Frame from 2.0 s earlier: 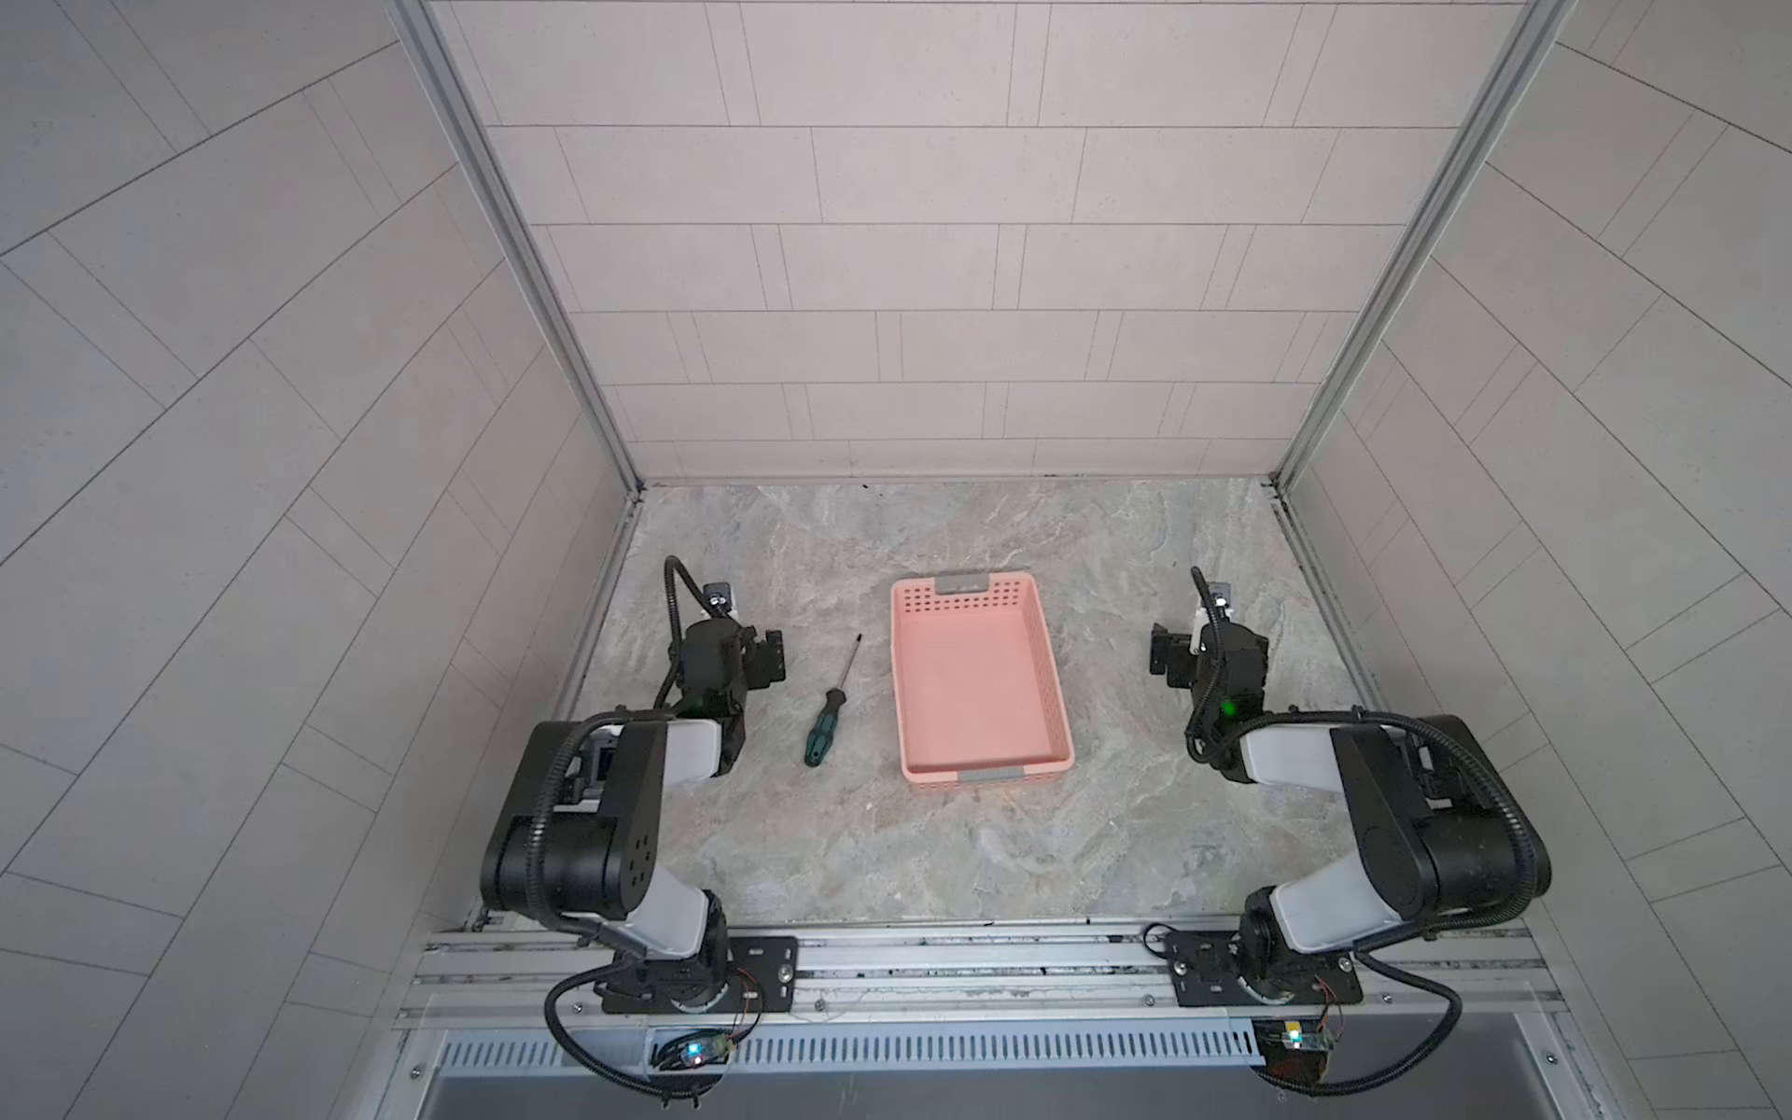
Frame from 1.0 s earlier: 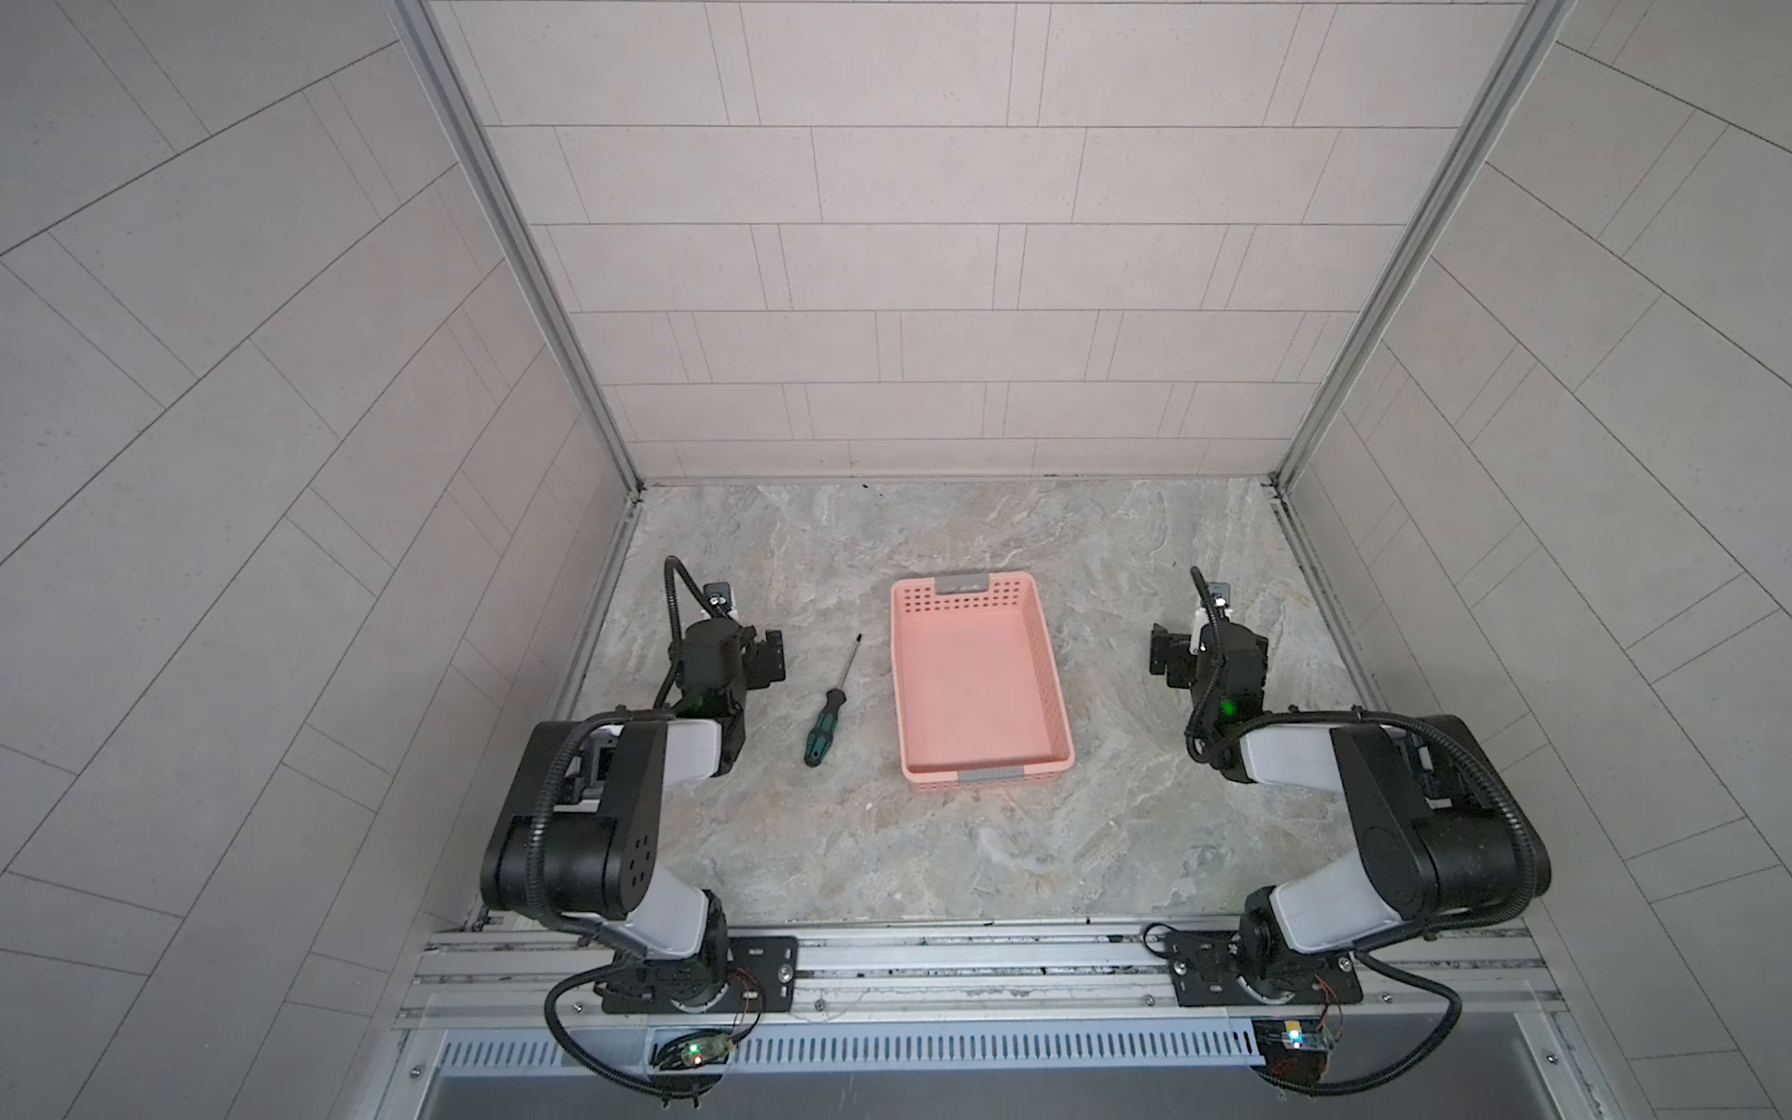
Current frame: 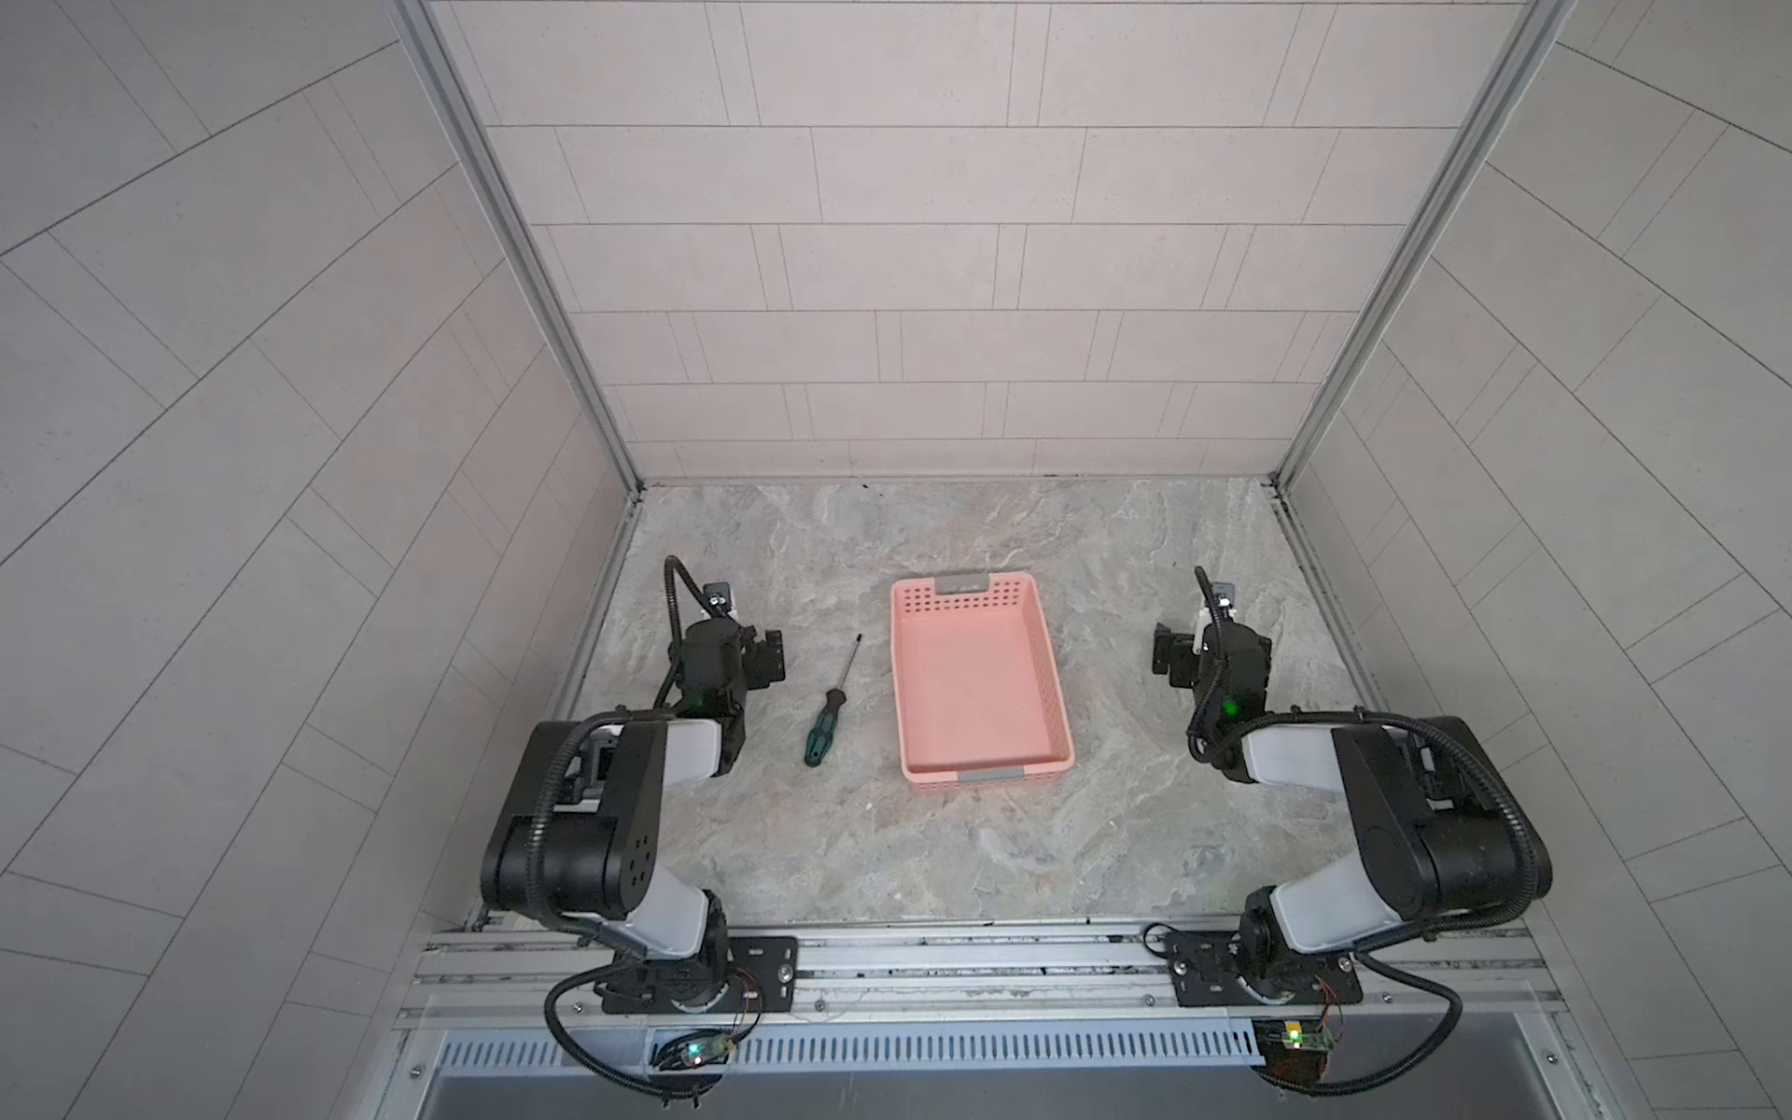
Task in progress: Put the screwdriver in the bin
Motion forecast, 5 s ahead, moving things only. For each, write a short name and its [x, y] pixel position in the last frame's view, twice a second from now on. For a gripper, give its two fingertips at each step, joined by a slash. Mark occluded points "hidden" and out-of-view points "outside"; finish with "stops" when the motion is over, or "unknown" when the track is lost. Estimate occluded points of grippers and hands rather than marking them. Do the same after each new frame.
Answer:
green-handled screwdriver: [832, 706] [832, 706] [832, 706] [832, 706] [832, 706] [832, 706] [831, 705] [830, 696] [896, 604] [977, 672] [977, 672]
left gripper: [776, 633]/[781, 678] [774, 628]/[780, 673] [748, 564]/[773, 615] [796, 668]/[817, 717] [816, 697]/[843, 722] [820, 706]/[854, 723] [817, 711]/[848, 725] [816, 705]/[842, 714] [882, 623]/[907, 643] [955, 680]/[977, 700] [958, 680]/[980, 700]
right gripper: [1159, 627]/[1156, 672] [1199, 584]/[1191, 632] [1199, 612]/[1205, 665] [1164, 642]/[1187, 687] [1153, 660]/[1178, 698] [1151, 663]/[1176, 700] [1154, 661]/[1179, 700] [1163, 658]/[1188, 704] [1174, 665]/[1199, 715] [1182, 684]/[1207, 734] [1182, 695]/[1207, 745]

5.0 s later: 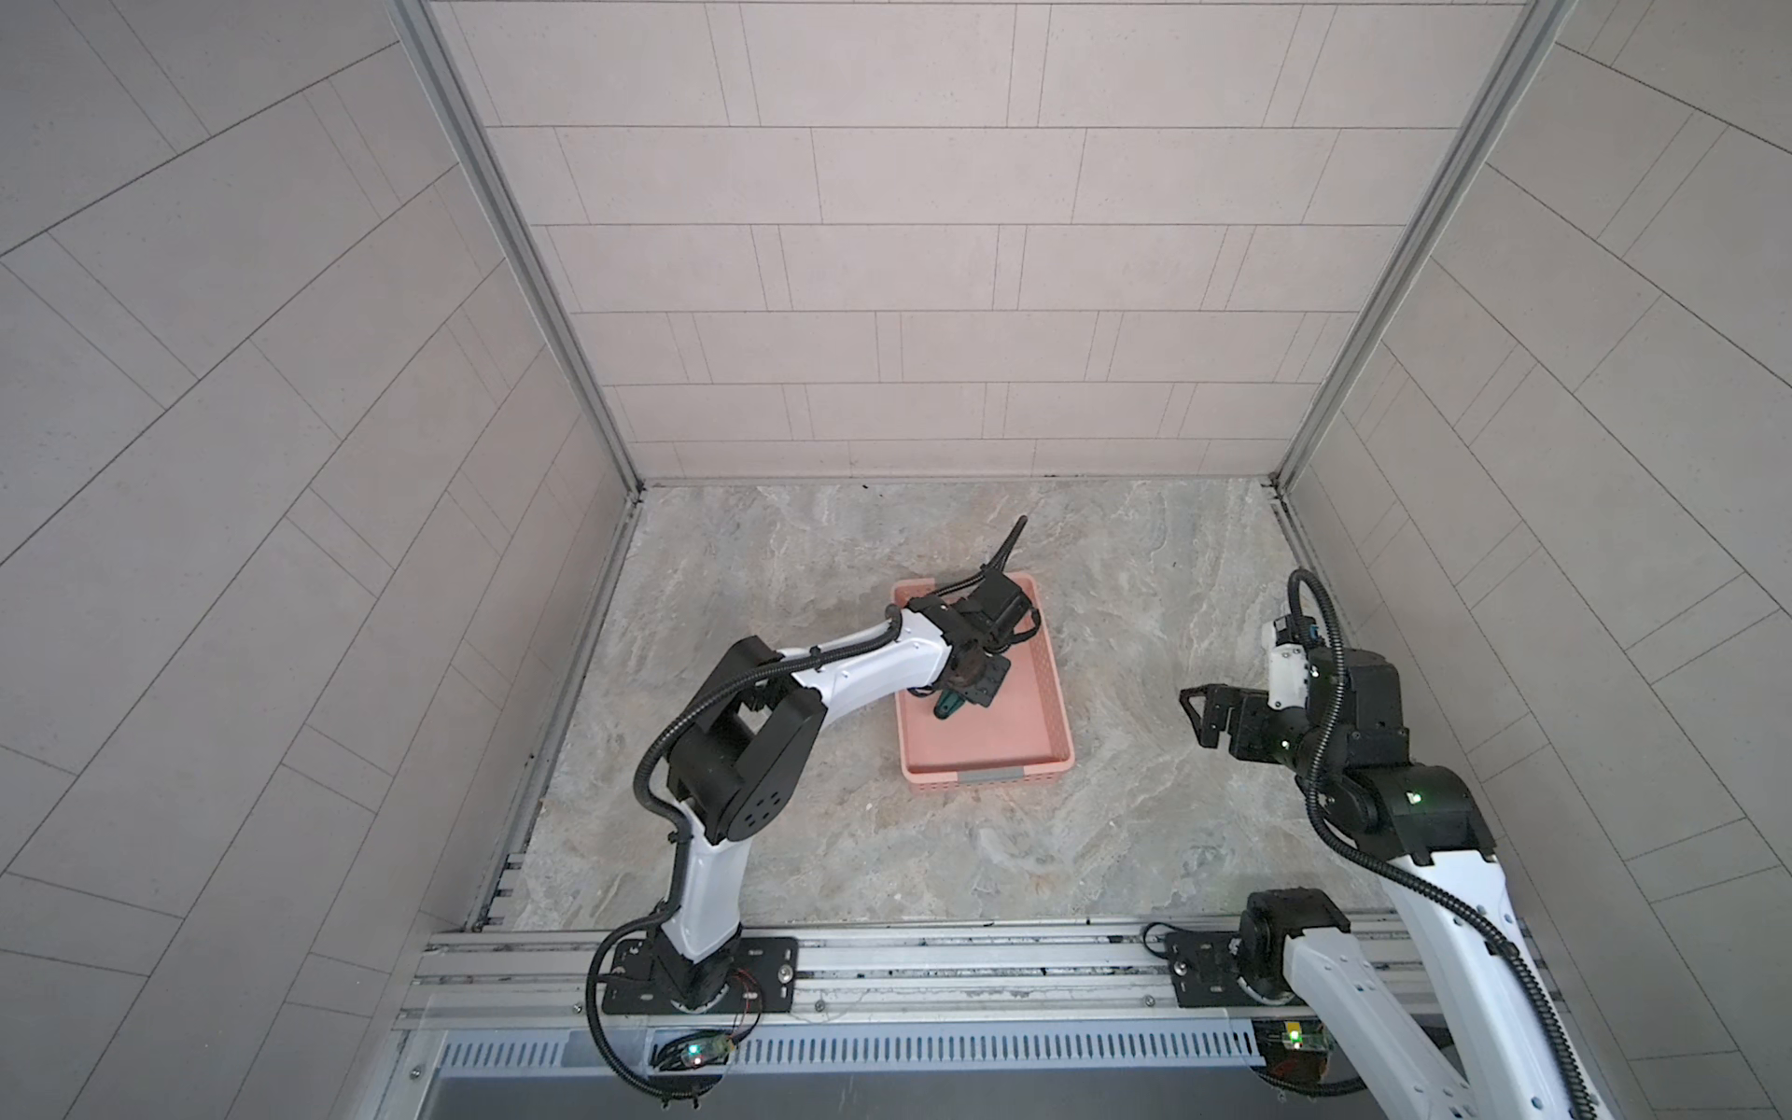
left gripper: [958, 680]/[980, 700] [958, 675]/[983, 697] [942, 670]/[967, 689] [941, 669]/[966, 689] [936, 664]/[971, 697] [959, 627]/[993, 655] [945, 585]/[970, 621] [816, 606]/[828, 654] [772, 626]/[776, 677] stops
right gripper: [1182, 694]/[1207, 745] [1190, 697]/[1215, 750] [1195, 697]/[1218, 750] [1196, 697]/[1218, 750] [1196, 697]/[1218, 750] [1196, 697]/[1218, 750] [1198, 697]/[1221, 753] [1200, 656]/[1207, 710] [1194, 640]/[1192, 689] [1180, 641]/[1175, 686] [1153, 638]/[1153, 682]

